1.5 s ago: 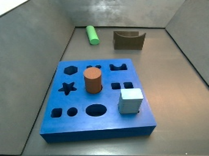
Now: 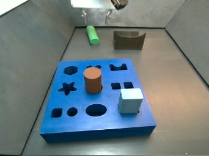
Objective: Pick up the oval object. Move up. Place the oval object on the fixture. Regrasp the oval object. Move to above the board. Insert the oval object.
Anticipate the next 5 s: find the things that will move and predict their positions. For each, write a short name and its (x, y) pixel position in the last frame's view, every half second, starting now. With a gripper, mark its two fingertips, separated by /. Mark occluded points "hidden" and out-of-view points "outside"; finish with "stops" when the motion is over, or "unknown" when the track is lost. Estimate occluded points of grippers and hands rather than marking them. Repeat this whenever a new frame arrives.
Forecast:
green oval peg: (93, 35) (94, 35) (95, 35) (95, 35) (95, 35) (95, 32) (96, 25) (96, 16) (95, 4) (95, 0) hidden
gripper: (106, 24)/(88, 24) (105, 32)/(88, 32) (104, 38)/(87, 37) (100, 38)/(92, 38) (100, 38)/(92, 37) (100, 36)/(93, 36) (100, 27)/(92, 27) (101, 19)/(92, 19) (100, 6)/(91, 6) outside outside

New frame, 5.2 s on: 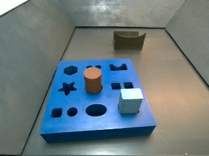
green oval peg: hidden hidden (129, 0) (131, 4) (130, 22) (130, 27) (129, 32) (129, 34) stops
gripper: outside (129, 4)/(119, 4) (136, 4)/(125, 4) (137, 10)/(127, 10) (135, 27)/(126, 26) (135, 35)/(126, 34) (141, 34)/(121, 33) (145, 19)/(123, 19) (141, 11)/(119, 9) (129, 11)/(107, 10) (115, 23)/(93, 21)

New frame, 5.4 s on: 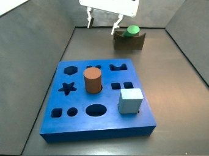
gripper: (112, 35)/(92, 30) (111, 37)/(94, 28) (109, 38)/(98, 24) (108, 38)/(102, 20) (104, 38)/(104, 17) (102, 38)/(105, 16) (102, 38)/(104, 16) (109, 37)/(109, 16) (118, 38)/(119, 16) (126, 38)/(126, 16) (131, 34)/(132, 21)

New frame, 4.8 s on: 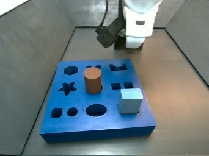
green oval peg: (129, 34) (132, 28) (137, 10) (129, 6) (121, 2) (103, 0) (88, 0) (88, 5) (96, 8) (96, 12) (91, 19)
gripper: (129, 38)/(130, 17) (134, 28)/(134, 18) (139, 12)/(141, 1) outside outside outside outside outside outside outside outside

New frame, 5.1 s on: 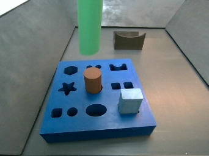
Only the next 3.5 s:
green oval peg: (90, 21) (86, 31) (85, 40) (85, 50) (96, 58) (97, 76) (99, 86) (98, 97)
gripper: outside outside (92, 18)/(82, 7) (86, 43)/(87, 29) (95, 50)/(98, 37) (99, 71)/(101, 57) (101, 78)/(102, 64) (101, 87)/(102, 73)

